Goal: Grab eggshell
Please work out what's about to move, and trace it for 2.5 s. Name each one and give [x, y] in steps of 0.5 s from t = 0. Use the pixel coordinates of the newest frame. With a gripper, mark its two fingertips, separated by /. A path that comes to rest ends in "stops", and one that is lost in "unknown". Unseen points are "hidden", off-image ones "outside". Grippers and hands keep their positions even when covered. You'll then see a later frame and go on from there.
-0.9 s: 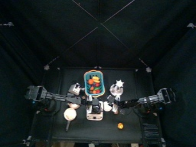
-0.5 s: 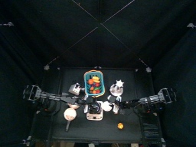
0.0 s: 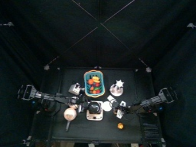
robot's left gripper: [91, 102]/[90, 109] [88, 99]/[87, 107] stops

